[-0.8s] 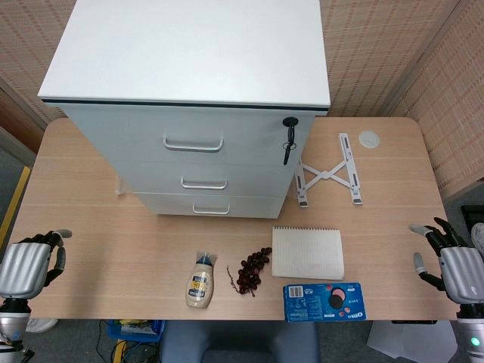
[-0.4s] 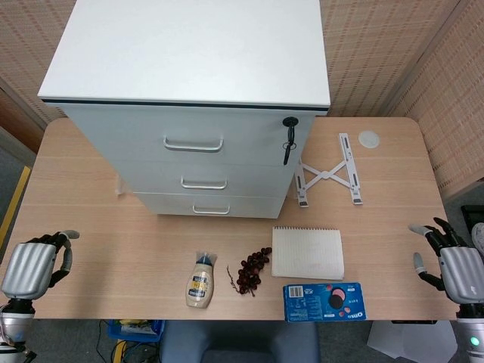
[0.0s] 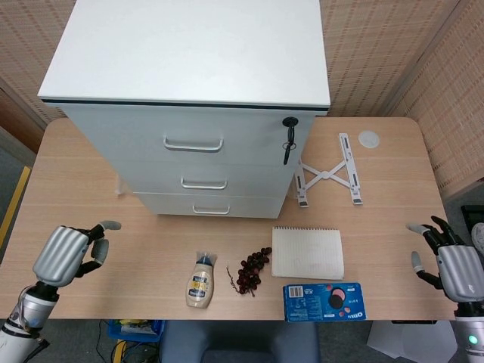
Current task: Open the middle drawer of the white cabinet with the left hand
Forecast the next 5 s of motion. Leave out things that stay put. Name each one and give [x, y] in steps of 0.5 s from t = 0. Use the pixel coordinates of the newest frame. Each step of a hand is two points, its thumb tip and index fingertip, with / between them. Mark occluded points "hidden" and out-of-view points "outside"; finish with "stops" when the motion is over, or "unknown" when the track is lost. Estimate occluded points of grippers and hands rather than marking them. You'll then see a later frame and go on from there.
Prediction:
white middle drawer with handle: [203, 180] [203, 180] [203, 180] [203, 180] [202, 183] [201, 188] [200, 190] [199, 193] [197, 195] [194, 196] [192, 198]
left robot hand: [104, 240]/[120, 226] [148, 216]/[165, 200] [174, 201]/[191, 184] [181, 201]/[197, 184] [181, 205]/[197, 189] [177, 216]/[193, 200] [171, 222]/[188, 206] [166, 229]/[184, 213] [162, 234]/[181, 217] [156, 238]/[176, 221] [150, 244]/[168, 227]
right robot hand: [414, 252]/[406, 225] [417, 253]/[409, 226] [420, 254]/[413, 226] [424, 255]/[416, 227] [426, 255]/[418, 227] [424, 254]/[417, 226] [423, 254]/[416, 226] [422, 253]/[415, 225] stops

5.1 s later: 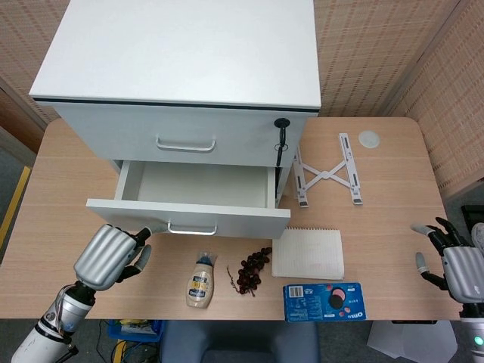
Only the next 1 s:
left robot hand: [149, 246]/[166, 228] [140, 245]/[157, 228] [106, 247]/[118, 241]

